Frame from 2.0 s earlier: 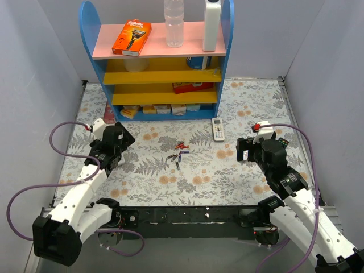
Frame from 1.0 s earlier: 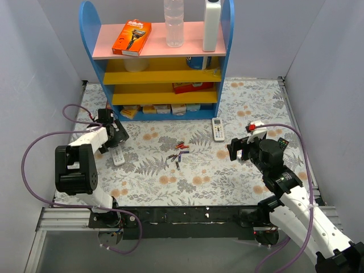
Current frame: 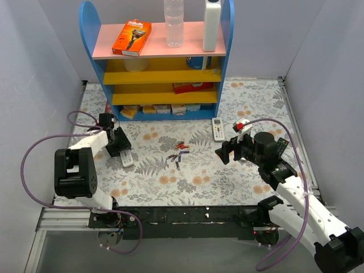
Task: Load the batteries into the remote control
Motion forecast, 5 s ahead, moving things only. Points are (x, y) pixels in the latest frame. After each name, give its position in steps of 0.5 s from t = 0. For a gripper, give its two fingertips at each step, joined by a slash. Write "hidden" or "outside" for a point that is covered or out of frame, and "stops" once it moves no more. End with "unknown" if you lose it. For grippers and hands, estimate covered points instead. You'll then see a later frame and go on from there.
white remote control: (125, 155) (148, 142) (173, 127) (183, 123) (187, 120) (187, 117) (185, 121) (181, 125) (180, 126) (176, 131) (170, 142)
robot's left gripper: (121, 154)/(130, 148) (145, 140)/(152, 135) (171, 125)/(175, 121) (184, 121)/(187, 119) (189, 122)/(191, 121) (176, 119)/(186, 117) (174, 121)/(186, 117) (176, 120)/(185, 116) (178, 118)/(182, 117) (171, 125)/(174, 124) (168, 133)/(170, 133)
robot's right gripper: (216, 150)/(230, 139) (201, 153)/(211, 144) (190, 147)/(193, 141) (186, 141)/(186, 135) (185, 138)/(184, 135) (184, 134)/(186, 129) (185, 136)/(192, 129) (181, 138)/(188, 130) (181, 139)/(188, 130) (176, 143)/(189, 128) (184, 153)/(192, 132)

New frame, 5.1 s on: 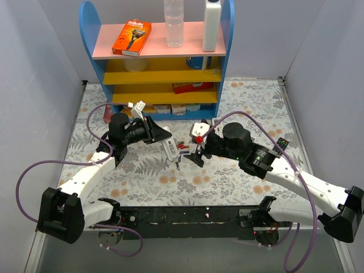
white remote control: (169, 144) (171, 143) (172, 143) (171, 143) (170, 143) (170, 143) (169, 144) (169, 147) (167, 153) (167, 162) (169, 160)
robot's left gripper: (169, 134)/(171, 134) (172, 134)/(174, 133) (173, 134)/(174, 133) (173, 134)/(175, 133) (172, 135)/(174, 134) (172, 135)/(174, 134) (171, 134)/(173, 133) (171, 139)/(173, 138) (170, 146)/(172, 145) (169, 155)/(171, 154) (170, 152)/(172, 151)
robot's right gripper: (183, 154)/(190, 133) (179, 154)/(181, 137) (176, 155)/(177, 142) (175, 156)/(175, 145) (175, 155)/(175, 147) (173, 156)/(173, 146) (173, 153)/(173, 151) (174, 156)/(174, 155) (173, 154)/(173, 154) (172, 157)/(174, 149) (175, 168)/(175, 159)

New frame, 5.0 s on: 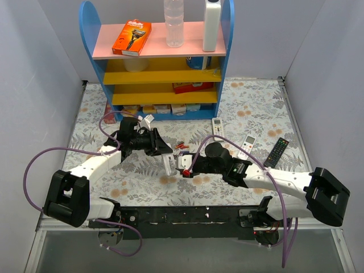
white remote control: (169, 160) (168, 158) (168, 158) (166, 156) (165, 153) (164, 153) (162, 154) (160, 157) (158, 161) (152, 162) (148, 160)
robot's left gripper: (170, 152)/(172, 151) (171, 150)/(173, 149) (171, 150)/(173, 148) (170, 147)/(172, 146) (167, 146)/(170, 145) (165, 146)/(168, 145) (163, 147)/(166, 146) (161, 148)/(164, 147) (158, 154)/(162, 153) (150, 152)/(153, 151) (145, 146)/(148, 145)
robot's right gripper: (175, 168)/(175, 159) (173, 169)/(173, 161) (172, 169)/(171, 161) (170, 165)/(170, 159) (168, 163)/(169, 159) (168, 162)/(168, 158) (167, 163)/(167, 159) (168, 164)/(168, 160) (170, 166)/(170, 163) (170, 172)/(170, 167) (167, 166)/(173, 155)

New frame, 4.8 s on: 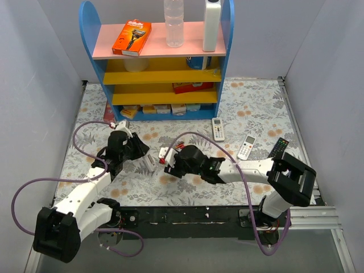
black battery: hidden hidden (180, 164) (180, 163) hidden hidden hidden hidden hidden hidden (197, 164)
robot's right gripper: (168, 169)/(171, 159) (179, 170)/(190, 157) (174, 159)/(187, 151) (176, 165)/(184, 161) (180, 167)/(184, 165) (185, 168)/(186, 168) (204, 170)/(205, 170) (200, 174)/(206, 172) (196, 176)/(202, 174) (187, 170)/(193, 169) (187, 165)/(192, 160)

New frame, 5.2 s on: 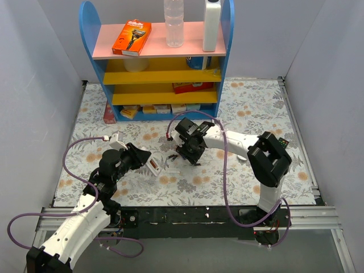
white remote control: (151, 162) (151, 162) (154, 160) (160, 154) (163, 147) stops
robot's left gripper: (146, 153)/(150, 152) (146, 153)/(149, 152) (150, 152)/(153, 151) (156, 144)/(158, 144) (160, 135)/(162, 134) (161, 134)/(163, 134) (160, 136)/(162, 135) (160, 136)/(162, 135) (160, 137)/(162, 136) stops
robot's right gripper: (192, 163)/(195, 158) (195, 166)/(197, 162) (195, 165)/(195, 165) (182, 140)/(182, 140) (170, 137)/(170, 137) (165, 143)/(166, 142) (166, 146)/(166, 146) stops

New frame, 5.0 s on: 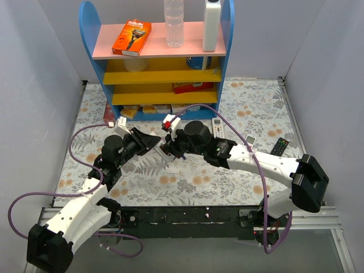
white remote control: (162, 147) (161, 149) (160, 150) (159, 150) (159, 151) (160, 151) (161, 152) (163, 152) (167, 152) stops
robot's left gripper: (158, 139)/(160, 137) (156, 141)/(158, 139) (155, 142)/(158, 140) (155, 142)/(158, 141) (156, 143)/(158, 141) (156, 143)/(159, 141) (157, 144)/(160, 142) (159, 143)/(162, 142) (165, 141)/(167, 140) (168, 142)/(170, 142) (169, 143)/(172, 143)
robot's right gripper: (163, 147)/(164, 146) (163, 149)/(163, 149) (162, 151)/(163, 149) (161, 152)/(163, 149) (163, 153)/(167, 149) (164, 155)/(169, 148) (164, 157)/(172, 147) (165, 149)/(173, 139) (173, 153)/(176, 138) (172, 154)/(171, 146) (170, 151)/(170, 147)

